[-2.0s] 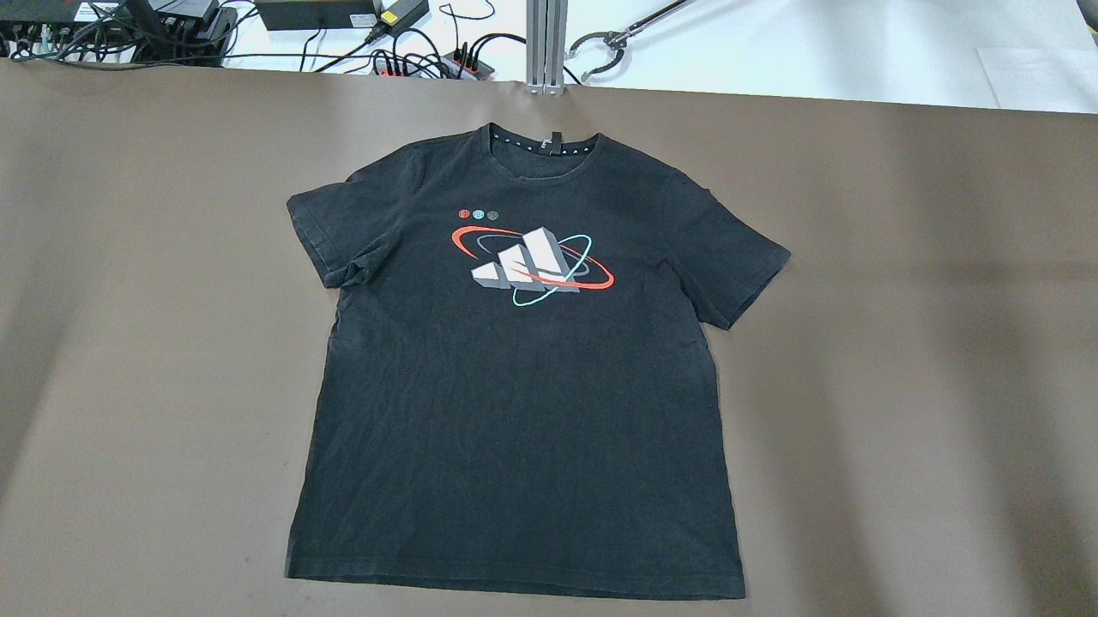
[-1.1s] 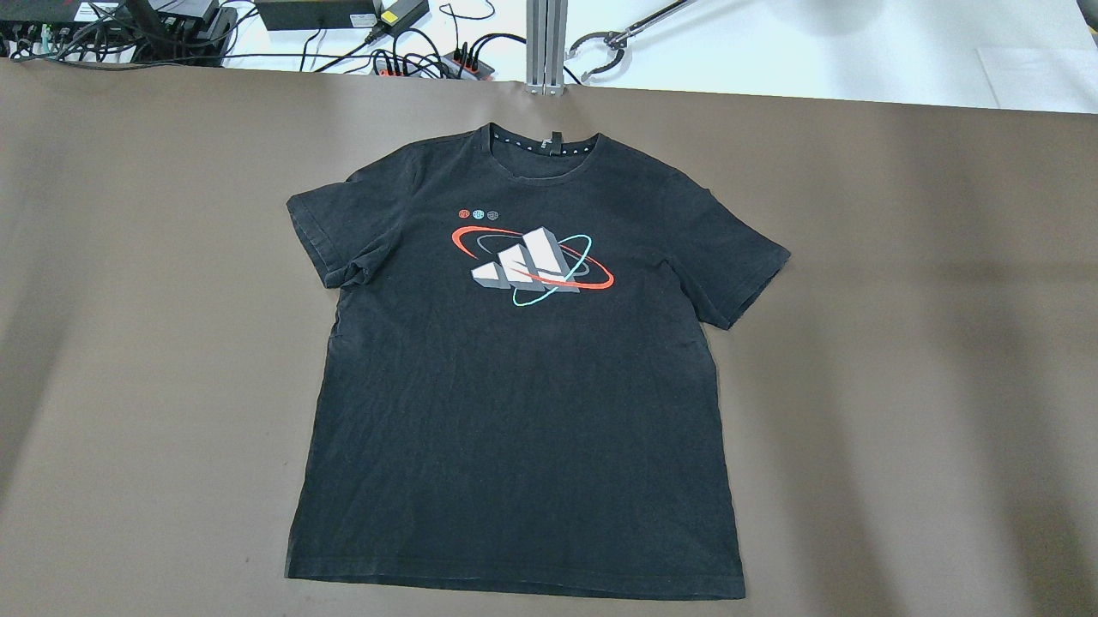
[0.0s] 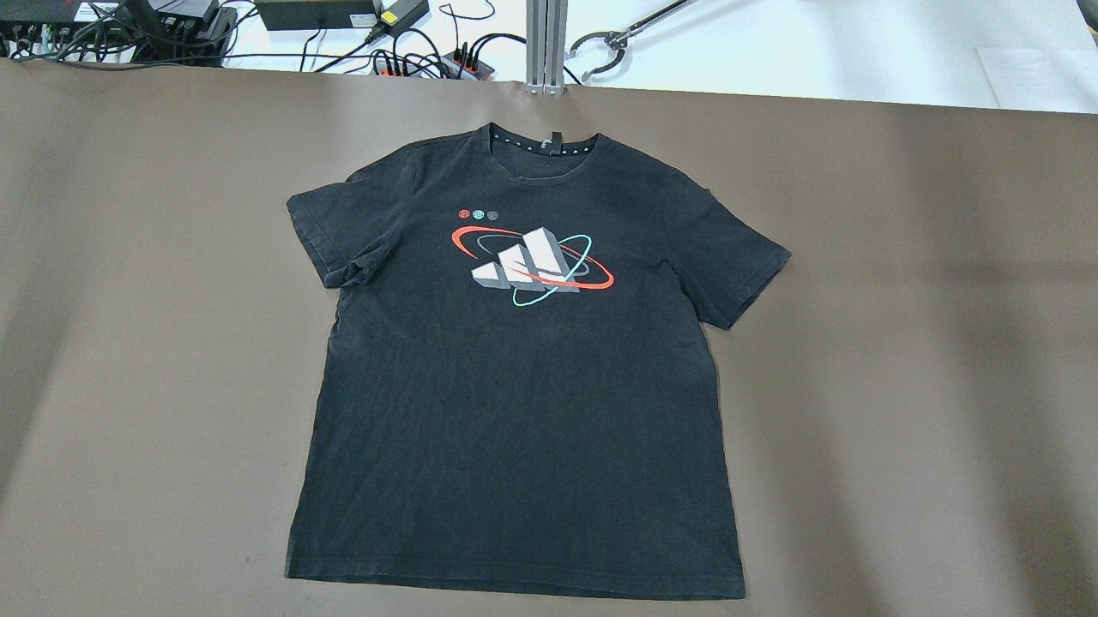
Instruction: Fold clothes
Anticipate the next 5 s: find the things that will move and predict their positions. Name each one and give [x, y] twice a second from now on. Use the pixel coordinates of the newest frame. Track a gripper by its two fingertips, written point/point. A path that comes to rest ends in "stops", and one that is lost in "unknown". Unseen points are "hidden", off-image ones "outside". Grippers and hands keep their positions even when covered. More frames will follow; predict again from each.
robot's left gripper: outside outside outside/[33, 127] [169, 158]/[221, 177] [270, 196]/[317, 206] [287, 204]/[319, 211] [299, 205]/[311, 208] [314, 198]/[315, 198] [346, 188]/[347, 188] [442, 196]/[443, 196] [489, 224]/[490, 224]
robot's right gripper: outside outside [1043, 220]/outside [914, 238]/[978, 215] [899, 243]/[962, 220] [898, 244]/[961, 221] [898, 244]/[961, 221] [891, 249]/[953, 226] stops

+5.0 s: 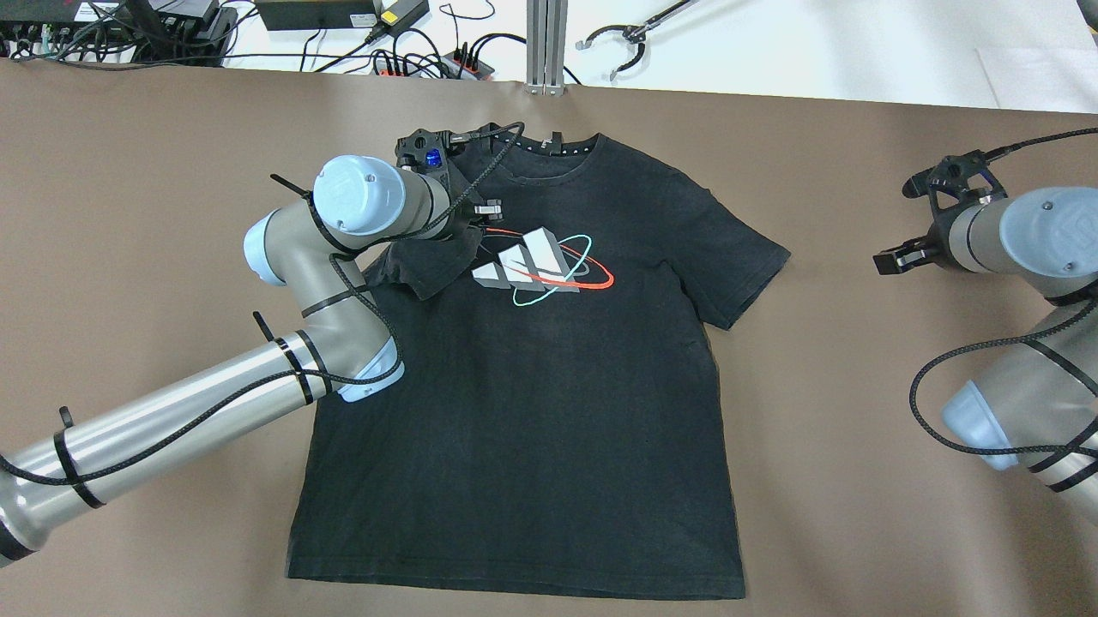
robot's left gripper: [490, 225]/[490, 225] [488, 224]/[516, 221] [474, 226]/[526, 221] [476, 234]/[527, 229] [477, 239]/[528, 234] [477, 239]/[528, 235] [477, 239]/[528, 235] [470, 231]/[521, 227] [411, 210]/[461, 211] [402, 208]/[452, 210] [401, 205]/[451, 206]
robot's right gripper: [886, 254]/[947, 230] [872, 248]/[932, 225] [811, 231]/[868, 225] [774, 240]/[824, 240] [767, 247]/[813, 249] [758, 249]/[795, 251] [772, 248]/[779, 248] [761, 225]/[761, 225] [687, 177]/[688, 177] [601, 195]/[602, 195] [581, 213]/[587, 215]

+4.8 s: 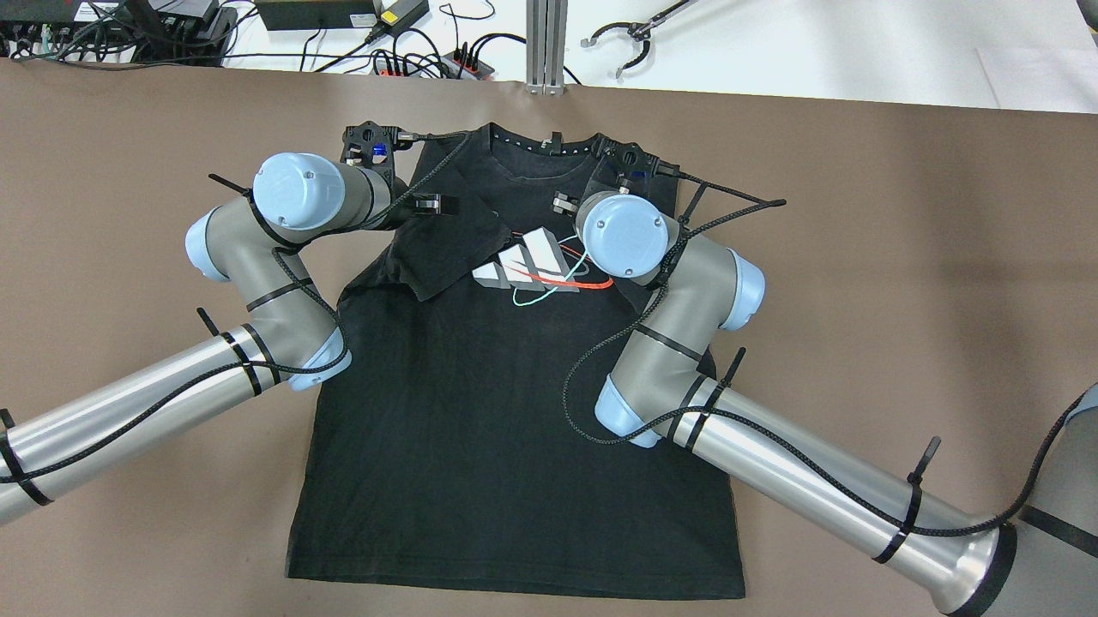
robot's left gripper: [401, 207]/[451, 208] [405, 198]/[456, 199] [400, 214]/[451, 207] [371, 336]/[419, 319] [316, 487]/[365, 468] [281, 563]/[332, 547] [272, 567]/[323, 553] [272, 568]/[322, 554] [292, 565]/[316, 559] [295, 564]/[313, 560] [306, 562]/[307, 562]
robot's right gripper: [587, 212]/[588, 213] [565, 210]/[592, 216] [578, 256]/[635, 269] [606, 377]/[662, 402] [625, 477]/[679, 510] [657, 521]/[707, 555] [666, 523]/[716, 556] [667, 524]/[716, 557] [667, 523]/[717, 556] [669, 524]/[719, 557] [707, 530]/[757, 560]

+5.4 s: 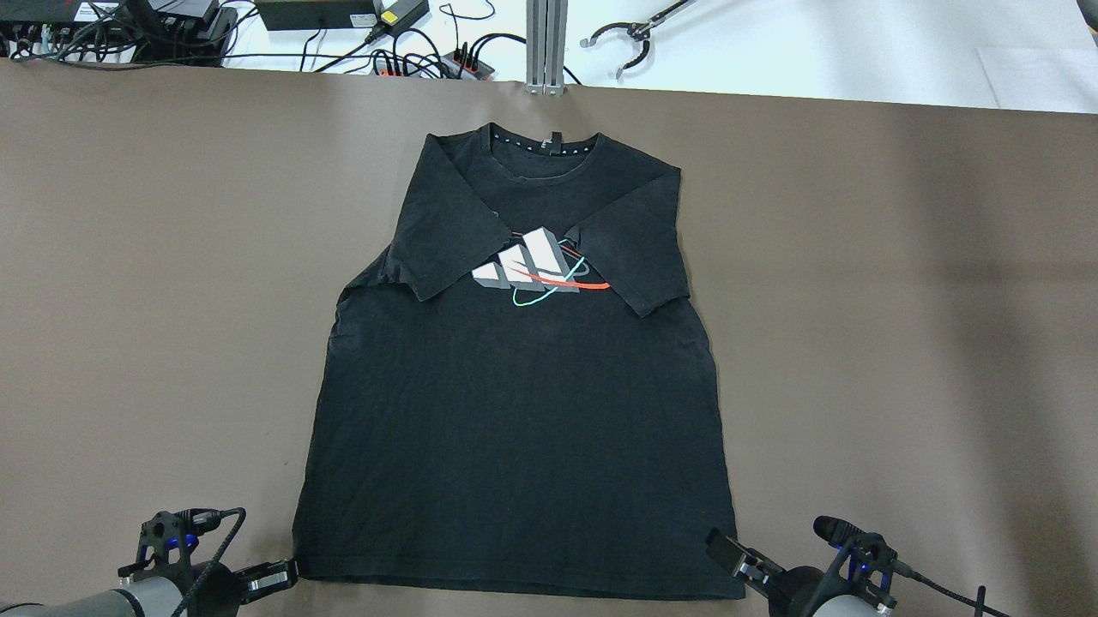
black printed t-shirt: [523, 377] [523, 377] [523, 377] [523, 377] [523, 377] [525, 364] [527, 346] [523, 382] [518, 446] [513, 454] [508, 462]
robot's left gripper: [307, 562]/[309, 562] [308, 561]/[310, 561] [308, 562]/[310, 561] [309, 562]/[311, 561] [315, 556]/[317, 556] [306, 499]/[309, 499] [309, 404]/[311, 403] [309, 430]/[312, 430] outside outside [305, 467]/[308, 466]
robot's right gripper: [722, 536]/[768, 562] [720, 559]/[748, 573] [716, 571]/[741, 583] [724, 581]/[727, 582] [720, 576]/[722, 576] [715, 525]/[716, 525] [744, 436]/[746, 436] [745, 493]/[747, 494] outside outside [768, 539]/[770, 539]

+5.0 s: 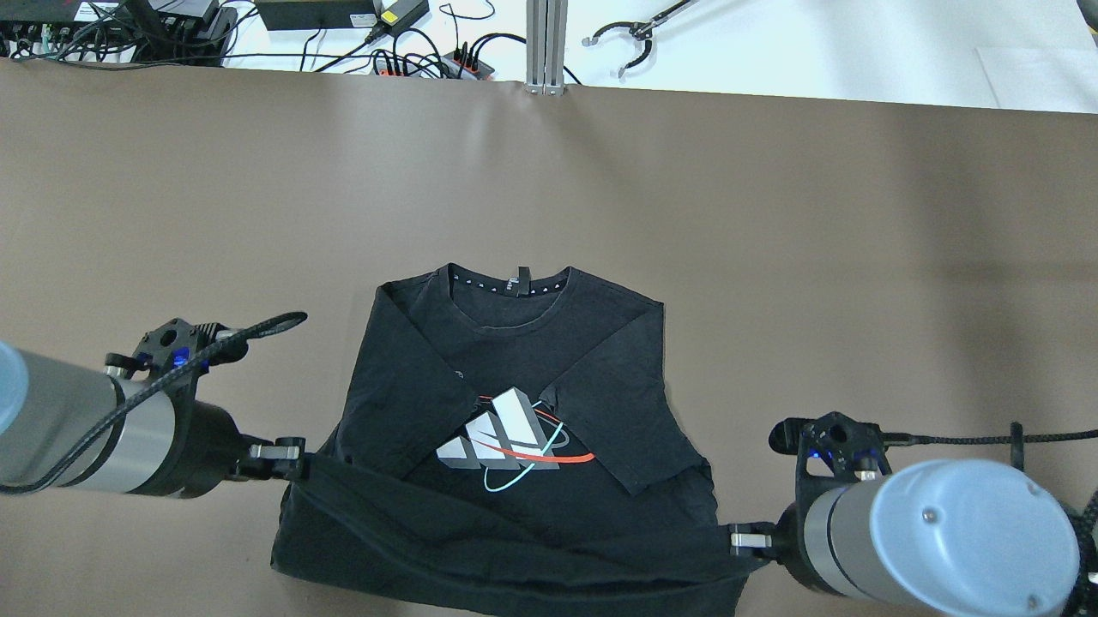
black printed t-shirt: [508, 463] [503, 436] [501, 418] [500, 407] [499, 395] [498, 393] [498, 392] stops
robot's left gripper: [307, 460]/[310, 459] [285, 360]/[288, 359] [307, 306]/[310, 305] [329, 274]/[331, 273] [340, 273]/[342, 273] [323, 266]/[350, 265] [282, 312]/[337, 313] [266, 403]/[315, 411] [277, 439]/[324, 450] [294, 448]/[317, 453] [296, 429]/[304, 431]
robot's right gripper: [768, 531]/[770, 531] [741, 429]/[743, 430] [739, 376]/[741, 377] [713, 346]/[714, 346] [714, 342]/[716, 342] [684, 332]/[724, 338] [675, 329]/[733, 338] stops

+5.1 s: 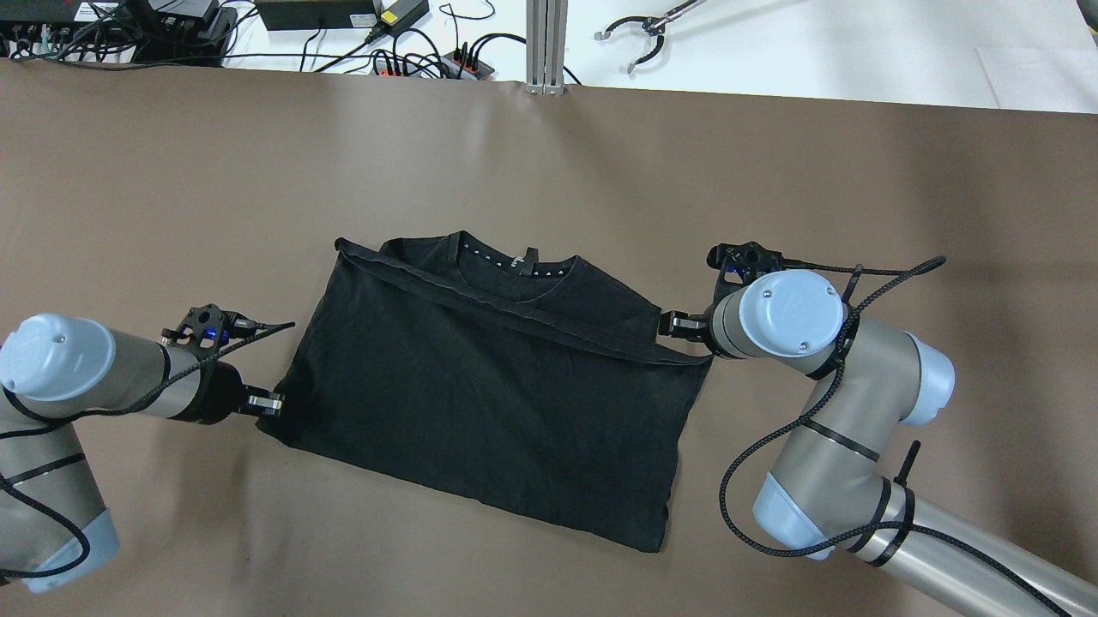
black printed t-shirt: [489, 387] [491, 363] [495, 317] [504, 302] [508, 293] stops
robot's left gripper: [291, 409]/[294, 410] [302, 318]/[305, 318] [353, 201]/[355, 202] [416, 150]/[418, 150] [414, 138]/[418, 138] [348, 96]/[391, 100] [320, 106]/[370, 111] [318, 108]/[369, 113] [318, 109]/[368, 113] [322, 114]/[372, 119] [323, 116]/[373, 121]
robot's right gripper: [677, 330]/[736, 339] [677, 331]/[735, 340] [678, 332]/[736, 340] [678, 332]/[736, 341] [677, 332]/[736, 341] [657, 321]/[715, 331] [586, 294]/[641, 309] [543, 293]/[597, 304] [582, 287]/[637, 290] [652, 261]/[707, 258] [616, 259]/[673, 258]

